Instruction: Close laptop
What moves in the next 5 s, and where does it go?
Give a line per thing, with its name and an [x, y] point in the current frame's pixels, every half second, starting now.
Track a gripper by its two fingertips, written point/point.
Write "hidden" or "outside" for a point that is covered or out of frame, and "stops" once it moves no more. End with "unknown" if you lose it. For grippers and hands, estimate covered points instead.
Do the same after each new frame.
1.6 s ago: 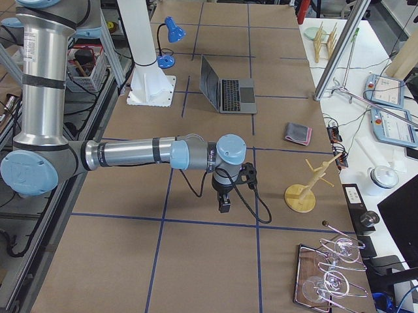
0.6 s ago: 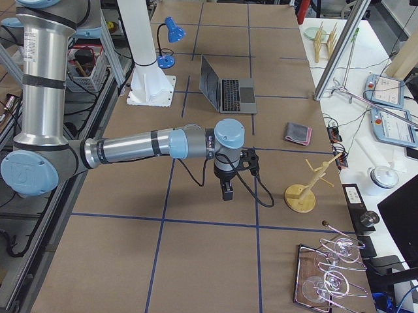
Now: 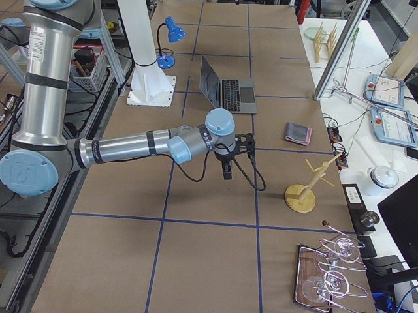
robot's left gripper: [242, 3]/[238, 8] [235, 20]/[231, 23] [224, 36]/[221, 37] [219, 46]/[216, 46] [208, 54]/[208, 54] [200, 59]/[200, 59] [198, 59]/[198, 59] [198, 59]/[198, 59] [199, 59]/[199, 59] [203, 59]/[203, 59] [209, 57]/[209, 57]
robot's right gripper: [227, 155]/[228, 175] [222, 138]/[222, 155] [212, 122]/[211, 134] [200, 115]/[200, 117] [188, 110]/[188, 110] [185, 103]/[185, 103] [191, 94]/[191, 94] [194, 91]/[194, 91] [197, 90]/[197, 90] [202, 88]/[202, 88] [208, 84]/[208, 84]

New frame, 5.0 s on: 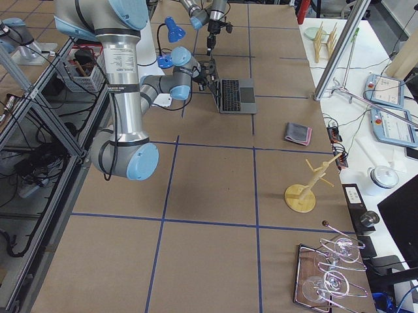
robot's left gripper: [209, 57]/[209, 57] [215, 55]/[215, 55] [218, 54]/[218, 54] [223, 56]/[223, 56] [229, 58]/[229, 58] [235, 62]/[235, 62] [241, 67]/[241, 68] [244, 77]/[244, 77] [244, 78]/[244, 79] [249, 70]/[249, 71] [255, 48]/[255, 52]
robot's right gripper: [208, 84]/[208, 84] [212, 86]/[212, 86] [216, 87]/[216, 87] [225, 86]/[225, 86] [234, 87]/[234, 87] [241, 91]/[241, 91] [245, 98]/[245, 98] [248, 107]/[248, 107] [249, 107]/[249, 107] [254, 107]/[253, 110] [261, 127]/[261, 139]

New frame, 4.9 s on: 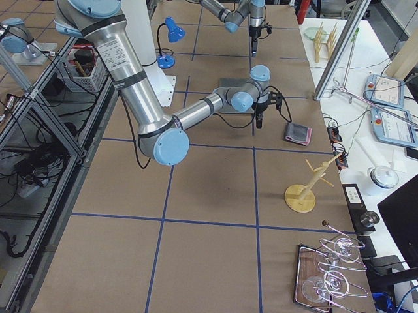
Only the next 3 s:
robot's left gripper: [253, 56]/[253, 59] [260, 24]/[257, 30] outside/[245, 0] outside stops
robot's right gripper: [259, 118]/[259, 128] [260, 156]/[264, 173] [245, 186]/[249, 207] [235, 195]/[238, 217] [235, 198]/[237, 220] [234, 197]/[236, 220] [232, 197]/[234, 219]

